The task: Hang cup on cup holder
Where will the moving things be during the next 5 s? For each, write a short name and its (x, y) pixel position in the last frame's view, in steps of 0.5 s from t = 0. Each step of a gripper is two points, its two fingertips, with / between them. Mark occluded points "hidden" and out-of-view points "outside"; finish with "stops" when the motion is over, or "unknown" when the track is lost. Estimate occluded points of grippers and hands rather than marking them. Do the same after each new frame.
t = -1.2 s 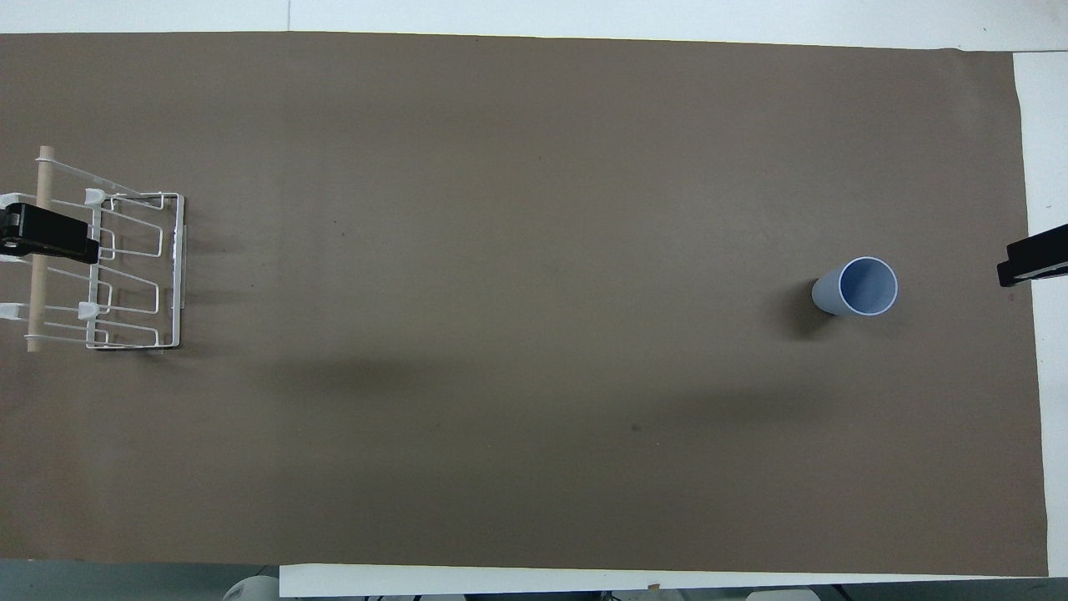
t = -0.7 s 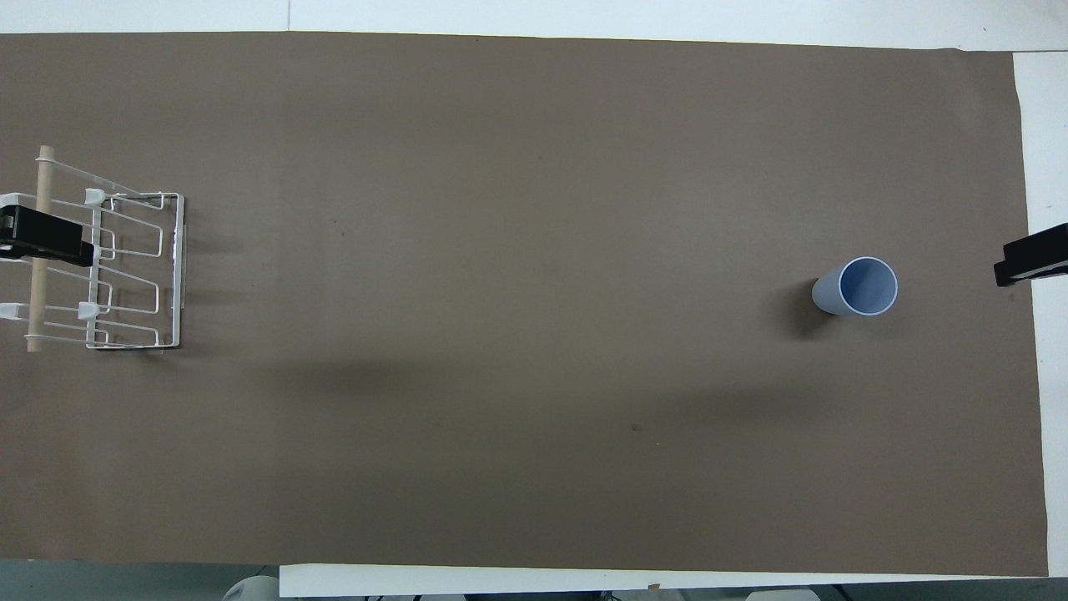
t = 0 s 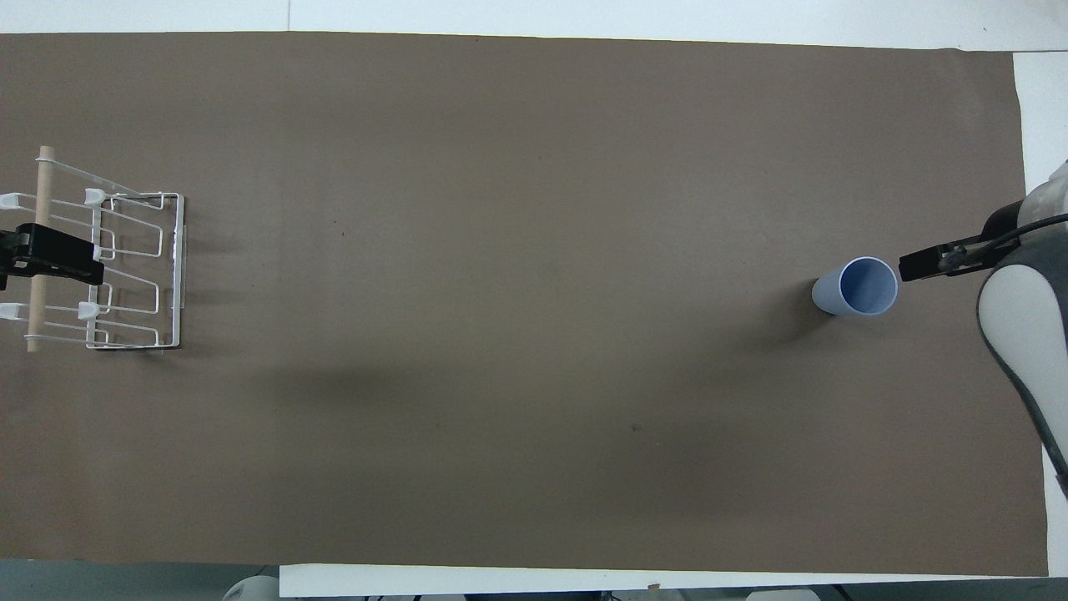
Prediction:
blue plastic cup: (854, 287) (854, 287) (854, 288) (829, 289) (696, 282) (545, 284) (425, 288) (386, 298) (374, 292) (306, 269) hidden
robot's left gripper: (93, 274)/(2, 280) (92, 274)/(2, 280) (92, 272)/(1, 282) (94, 266)/(4, 288) (154, 224)/(99, 296) (229, 204)/(221, 295) (315, 227)/(316, 317) (374, 256)/(373, 338) (382, 263)/(380, 332) (289, 232)/(287, 299) (167, 196)/(149, 254)
robot's right gripper: (977, 257)/(902, 271) (932, 270)/(871, 285) (895, 285)/(867, 292) (868, 286)/(865, 286) (709, 282)/(707, 282) (550, 302)/(549, 301) (452, 307)/(450, 306) (409, 316)/(406, 315) (414, 313)/(406, 307) (609, 224)/(564, 205) (891, 215)/(819, 215)

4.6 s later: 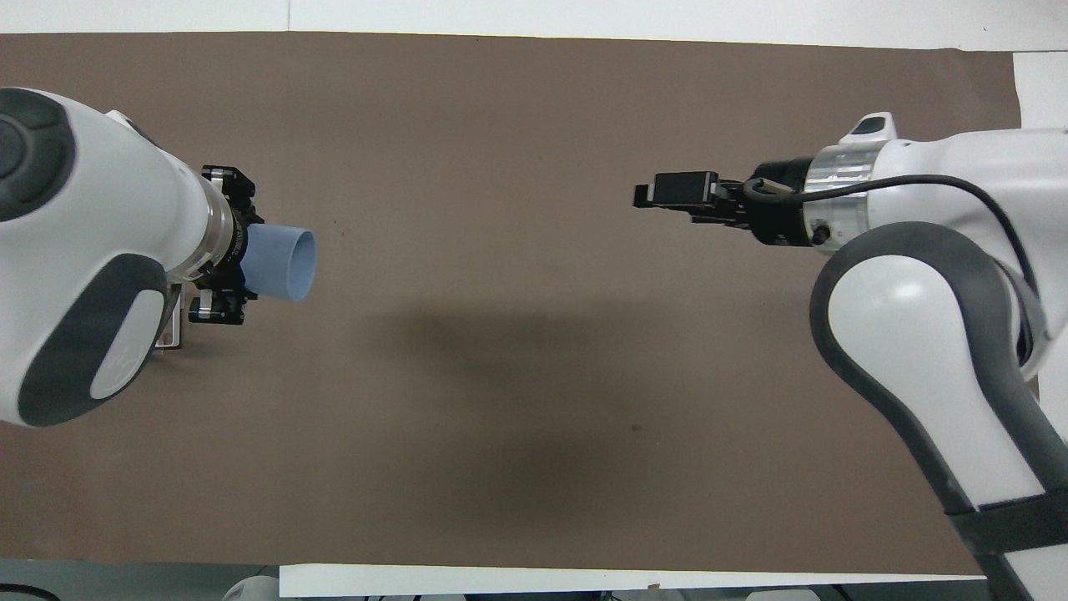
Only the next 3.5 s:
blue plastic cup: (272, 262) hidden (66, 149) (32, 145) hidden (140, 209) stops
robot's left gripper: (249, 225)/(244, 290) (139, 180)/(117, 236) (64, 126)/(44, 184) (41, 137)/(28, 196) (81, 152)/(67, 212) (101, 146)/(81, 213) (123, 170)/(65, 226) (112, 224)/(20, 252)
robot's right gripper: (692, 213)/(639, 199) (975, 221)/(890, 223) outside/(979, 260) outside/(981, 262) outside/(986, 265) outside/(984, 269) stops

